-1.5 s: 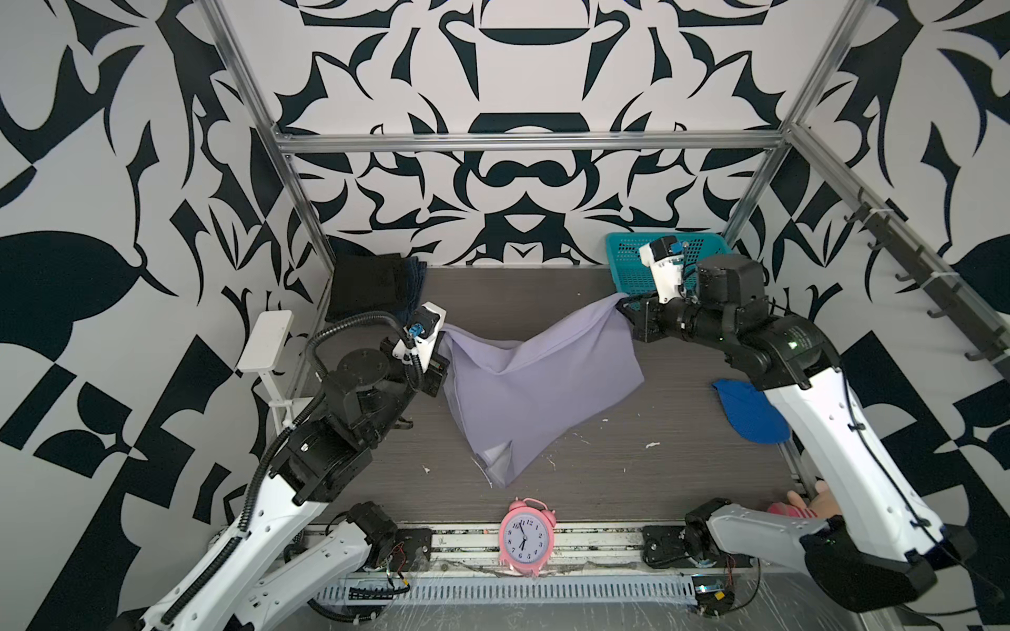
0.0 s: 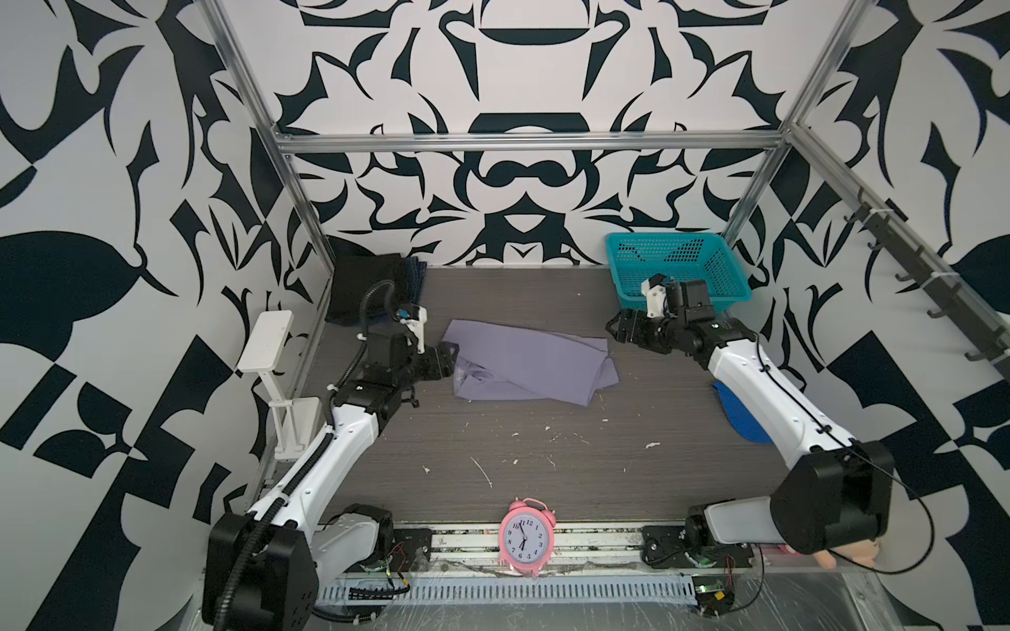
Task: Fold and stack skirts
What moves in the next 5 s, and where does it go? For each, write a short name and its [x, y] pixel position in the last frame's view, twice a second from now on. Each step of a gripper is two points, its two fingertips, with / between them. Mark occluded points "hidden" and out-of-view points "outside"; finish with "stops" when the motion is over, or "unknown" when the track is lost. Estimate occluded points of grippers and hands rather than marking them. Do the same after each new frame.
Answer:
lavender skirt: [527, 361] [528, 361] [528, 360] [527, 360] [526, 357] [532, 341] [537, 331] [547, 357] [568, 399] stops
robot's left gripper: [432, 350]/[459, 349] [452, 392]/[478, 386] [471, 381]/[472, 381] [466, 374]/[467, 373] [462, 366]/[463, 366] [438, 316]/[440, 316] [412, 294]/[413, 294] [420, 309]/[435, 313] [413, 288]/[451, 292] [440, 346]/[468, 341] [467, 344]/[488, 338]
robot's right gripper: [607, 326]/[633, 334] [597, 348]/[622, 359] [605, 357]/[625, 366] [605, 364]/[613, 369] [605, 357]/[605, 357] [621, 289]/[621, 289] [668, 257]/[668, 257] [652, 279]/[652, 279] [621, 276]/[646, 292] [610, 304]/[635, 318] [596, 311]/[623, 321]

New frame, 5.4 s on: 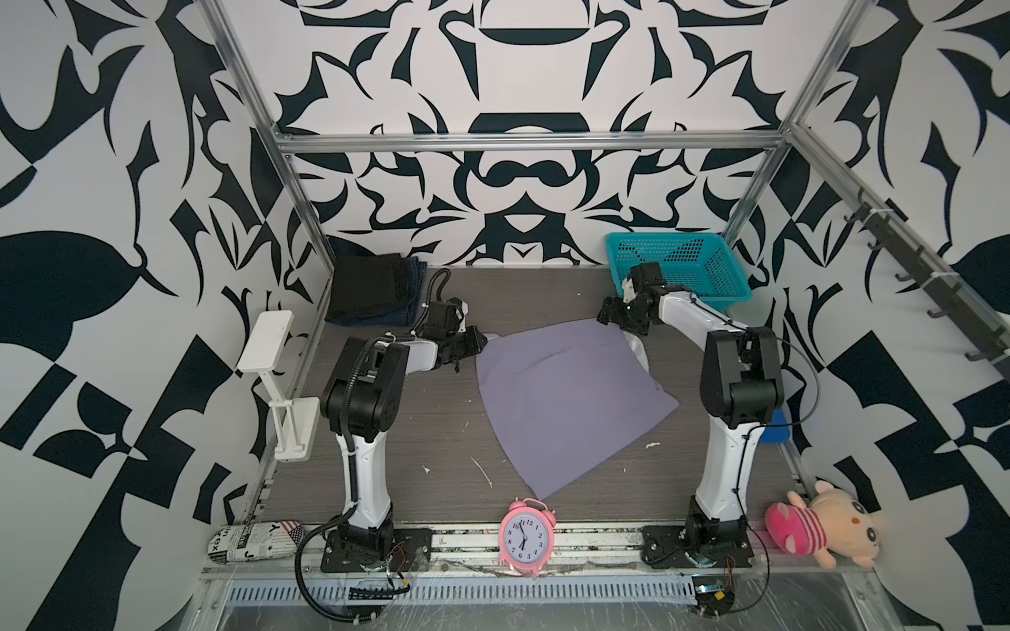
lavender skirt: [570, 396] [567, 390] [551, 360] [528, 320] [521, 329] [521, 345] [521, 357] stops
robot's left gripper: [482, 342]/[487, 340] [482, 339]/[483, 339] [458, 306]/[459, 306] [435, 253]/[437, 253] [419, 249]/[421, 249] [410, 235]/[447, 240] [406, 326]/[441, 322] [445, 434]/[472, 426] [473, 428]/[481, 426] [463, 411]/[464, 410] [452, 414]/[453, 414]
robot's right gripper: [596, 315]/[621, 324] [599, 320]/[602, 322] [605, 279]/[605, 279] [622, 250]/[623, 250] [641, 259]/[641, 259] [578, 258]/[605, 267] [600, 307]/[633, 314] [605, 353]/[632, 370] [601, 353]/[621, 366] [604, 352]/[620, 362] [586, 366]/[600, 373]

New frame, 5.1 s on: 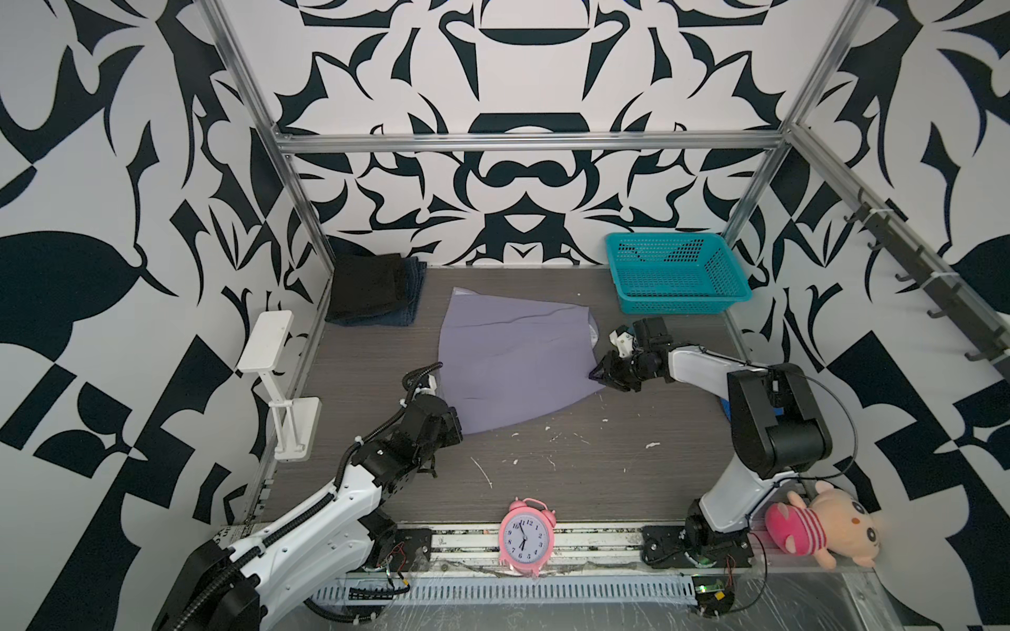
lavender skirt: [513, 358] [513, 359] [512, 361] [510, 363] [513, 361] [516, 360] [541, 379] [531, 397] [529, 400] [529, 401] [522, 393]
robot's left gripper: [452, 414]/[453, 414] [452, 418]/[453, 417] [450, 419]/[451, 418] [449, 419]/[450, 419] [446, 409]/[447, 409] [436, 398]/[438, 398] [443, 369]/[444, 370] [436, 395]/[437, 395] stops
robot's right gripper: [589, 375]/[597, 379] [588, 373]/[588, 374] [590, 358]/[599, 362] [585, 357]/[585, 357] [597, 335]/[597, 335] [598, 330]/[599, 330] [603, 312]/[603, 312] [599, 348]/[609, 355] [584, 383]/[594, 390] [574, 395]/[578, 398] [572, 372]/[572, 372]

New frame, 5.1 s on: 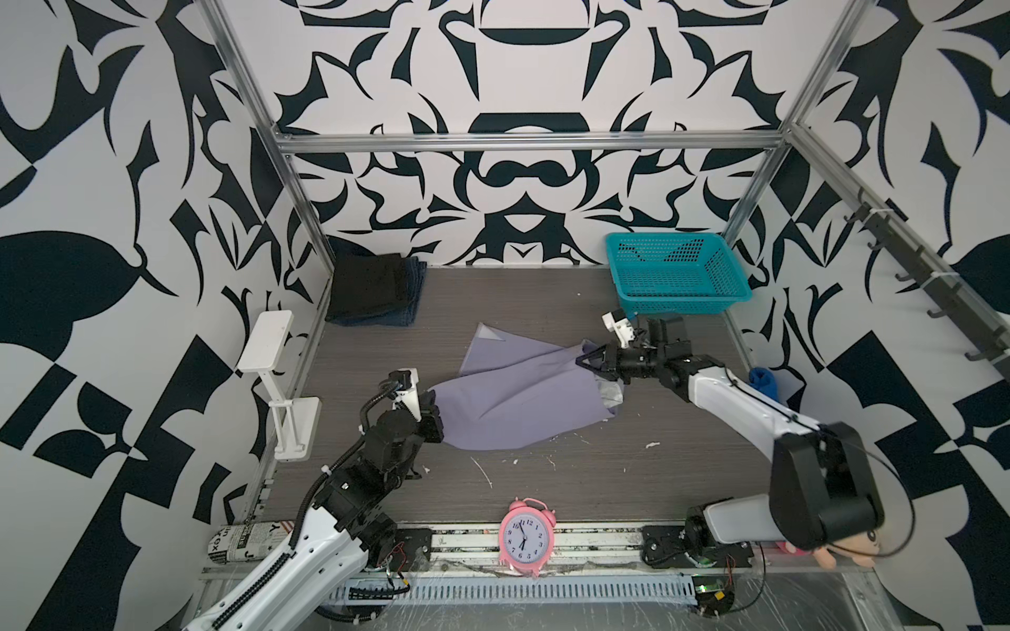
lavender skirt: [521, 391] [518, 355] [503, 362] [489, 369] [486, 358] [486, 358] [486, 358] [486, 358] [491, 360] [511, 386] [513, 388]
robot's left gripper: [431, 392]/[433, 392] [391, 331]/[393, 332] [403, 284]/[405, 285] [403, 277]/[436, 282] [415, 307]/[447, 308] [421, 401]/[441, 392] [419, 412]/[436, 402] [429, 412]/[431, 411] [430, 403]/[431, 403] [436, 438]/[437, 437] [441, 461]/[441, 460]
robot's right gripper: [578, 361]/[579, 361] [634, 308]/[634, 308] [676, 291]/[676, 290] [588, 285]/[610, 294] [585, 301]/[606, 306] [564, 341]/[584, 346] [555, 346]/[565, 349] [556, 345]/[557, 345] [572, 343]/[572, 343] [595, 396]/[595, 396] [597, 395]/[603, 398]

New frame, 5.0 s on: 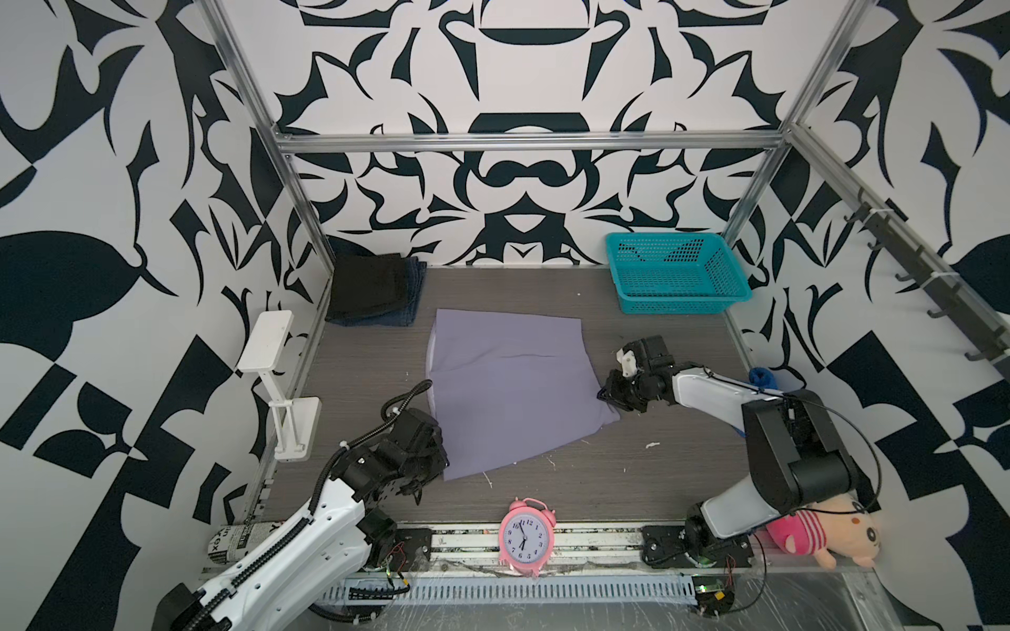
lavender skirt: [513, 388] [513, 388] [513, 388] [518, 383] [528, 373] [538, 363] [534, 365] [528, 369] [521, 373] [517, 375] [511, 375]
robot's left gripper: [441, 461]/[441, 460] [430, 365]/[435, 362] [457, 321]/[458, 321] [473, 289]/[475, 289] [451, 276]/[463, 272] [445, 409]/[473, 394] [481, 441]/[503, 427] [483, 439]/[484, 438] [457, 445]/[458, 444] [453, 450]/[454, 449] [449, 446]/[450, 445]
robot's right gripper: [597, 395]/[603, 398] [588, 326]/[588, 326] [554, 327]/[554, 327] [565, 313]/[565, 313] [571, 297]/[580, 301] [648, 362]/[666, 377] [642, 384]/[657, 403] [627, 386]/[635, 398] [619, 386]/[625, 397] [604, 424]/[613, 438] [600, 418]/[608, 428]

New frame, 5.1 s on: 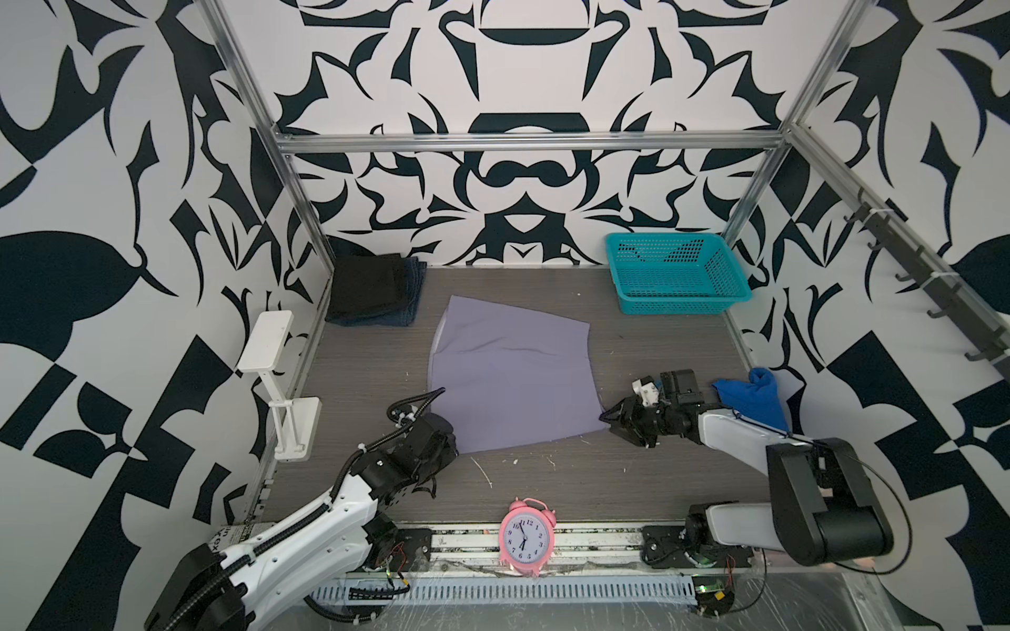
lavender skirt: [510, 375] [502, 382] [504, 370] [505, 359] [506, 347] [505, 331] [503, 325] [501, 325] [500, 325] [500, 325] [502, 360]
robot's left gripper: [445, 446]/[447, 445] [437, 458]/[439, 458] [444, 432]/[445, 431] [433, 374]/[434, 374] [441, 326]/[442, 326] [446, 295]/[447, 295] [436, 276]/[456, 273] [423, 291]/[449, 284] [437, 327]/[456, 321] [437, 344]/[456, 336] [434, 377]/[452, 368]
robot's right gripper: [600, 418]/[609, 428] [589, 425]/[591, 428] [613, 399]/[613, 400] [610, 371]/[610, 371] [597, 339]/[597, 339] [595, 317]/[595, 319] [588, 299]/[592, 318] [596, 269]/[603, 295] [558, 319]/[559, 319] [554, 330]/[554, 330] [565, 361]/[565, 361]

